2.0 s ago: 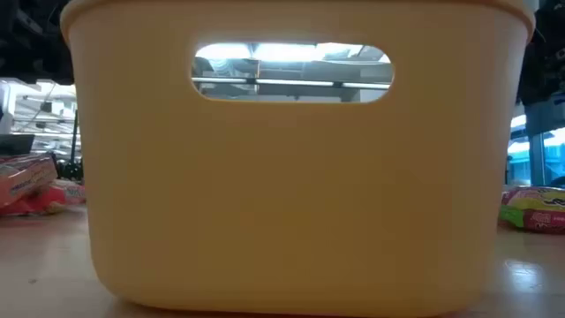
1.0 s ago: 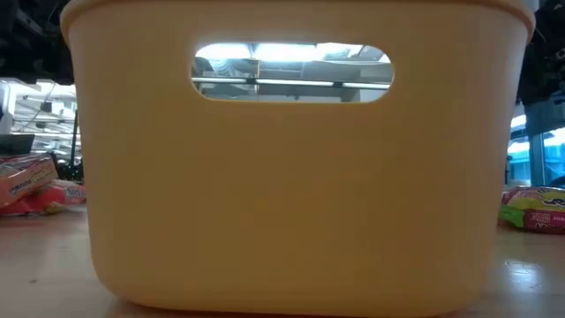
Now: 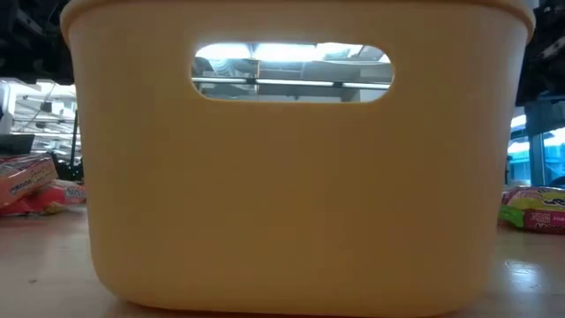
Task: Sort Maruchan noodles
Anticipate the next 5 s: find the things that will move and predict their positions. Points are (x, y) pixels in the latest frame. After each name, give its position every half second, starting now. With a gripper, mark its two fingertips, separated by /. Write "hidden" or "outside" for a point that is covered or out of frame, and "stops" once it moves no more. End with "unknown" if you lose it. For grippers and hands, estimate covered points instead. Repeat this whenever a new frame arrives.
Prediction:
left gripper: outside outside outside (168, 79)/(132, 88) (203, 109)/(166, 118) (247, 146)/(207, 155) (256, 161)/(218, 170) (265, 177)/(228, 186) (269, 185)/(234, 194) (269, 185)/(234, 194) (269, 178)/(234, 191)
right gripper: outside outside outside (455, 97)/(490, 106) (425, 121)/(461, 130) (388, 150)/(424, 159) (373, 166)/(408, 175) (357, 182)/(392, 190) (349, 190)/(384, 199) (349, 186)/(384, 195) (349, 182)/(384, 191)

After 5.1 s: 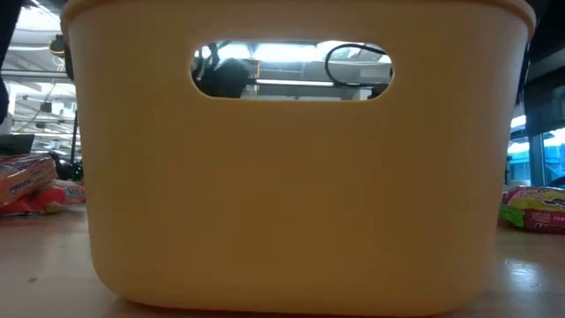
left gripper: (269, 177)/(234, 190) (269, 168)/(234, 185) (269, 179)/(236, 192) (269, 191)/(244, 199) (269, 194)/(247, 201) (269, 193)/(247, 201) (270, 188)/(249, 198) (277, 176)/(259, 190) (293, 149)/(273, 168) (309, 122)/(287, 146) (322, 84)/(308, 98)
right gripper: (349, 181)/(384, 190) (349, 181)/(384, 190) (349, 191)/(379, 199) (349, 194)/(375, 201) (348, 193)/(374, 200) (344, 185)/(370, 194) (343, 184)/(365, 193) (339, 174)/(356, 187) (335, 160)/(350, 173) (331, 146)/(344, 159) (325, 113)/(339, 129)

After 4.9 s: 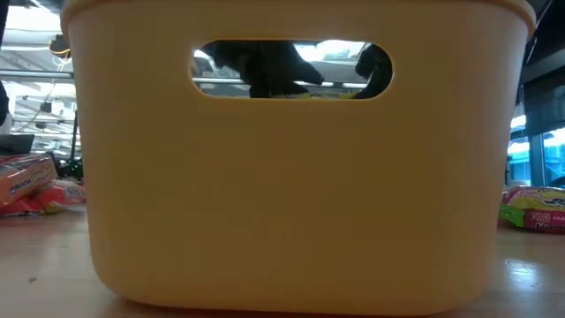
pink and yellow noodle packet: (315, 121) (312, 103) (312, 101) (311, 100) (309, 88) hidden hidden hidden hidden hidden hidden
left gripper: (323, 82)/(311, 95) (317, 93)/(298, 106) (317, 92)/(298, 106) (317, 94)/(296, 107) (312, 87)/(285, 106) (305, 56)/(281, 74) (298, 19)/(279, 34) (296, 4)/(278, 18) outside outside outside
right gripper: (327, 117)/(340, 133) (316, 99)/(334, 117) (314, 98)/(334, 115) (314, 98)/(334, 115) (323, 78)/(339, 108) (331, 88)/(348, 116) (337, 107)/(358, 128) (337, 115)/(359, 133) (342, 116)/(364, 133) (350, 119)/(372, 135) (358, 124)/(380, 137)

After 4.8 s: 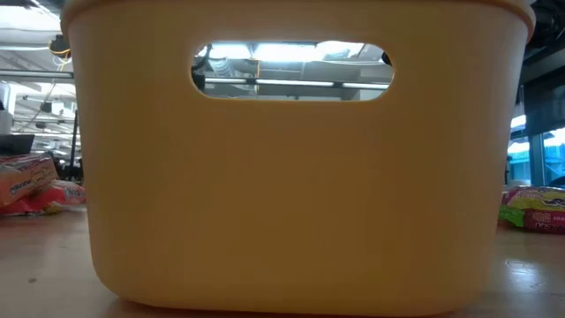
left gripper: outside outside outside outside outside outside outside (249, 144)/(223, 152) (257, 158)/(237, 163) (260, 174)/(247, 179) (260, 184)/(247, 188)
right gripper: (358, 124)/(380, 137) (358, 124)/(380, 137) (358, 124)/(380, 137) (358, 124)/(380, 137) (358, 124)/(380, 137) (359, 127)/(381, 139) (361, 130)/(383, 140) (358, 136)/(380, 144) (340, 155)/(362, 161) (322, 174)/(344, 179) (318, 184)/(341, 188)

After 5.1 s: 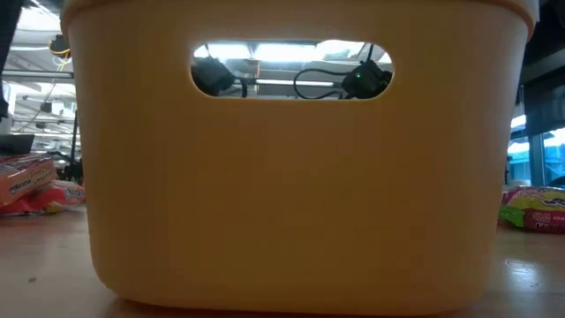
left gripper: (260, 185)/(247, 190) (269, 194)/(256, 199) (269, 194)/(256, 199) (269, 194)/(256, 199) (269, 194)/(256, 199) (269, 194)/(256, 199) (273, 188)/(254, 193) (277, 182)/(252, 187) (278, 181)/(252, 185) (278, 178)/(252, 182) (269, 180)/(243, 184)
right gripper: (318, 185)/(340, 190) (318, 187)/(340, 192) (316, 193)/(338, 197) (316, 199)/(338, 203) (313, 199)/(335, 203) (305, 193)/(327, 197) (305, 191)/(327, 195) (305, 189)/(327, 194) stops

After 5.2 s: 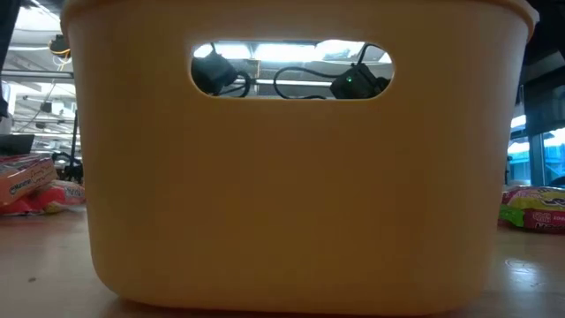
left gripper: (265, 181)/(238, 185) (269, 190)/(243, 194) (269, 194)/(247, 199) (269, 192)/(253, 196) (269, 183)/(256, 187) (273, 178)/(260, 182) (280, 187)/(266, 191) (282, 190)/(269, 194) (279, 180)/(266, 184) (274, 163)/(260, 168) (265, 137)/(252, 141)
right gripper: (305, 185)/(327, 190) (305, 185)/(327, 190) (305, 185)/(327, 190) (305, 185)/(327, 190) (310, 182)/(332, 186) (314, 184)/(336, 188) (308, 196)/(328, 200) (305, 199)/(321, 203) (303, 189)/(316, 193) (300, 172)/(313, 177) (311, 124)/(324, 131)

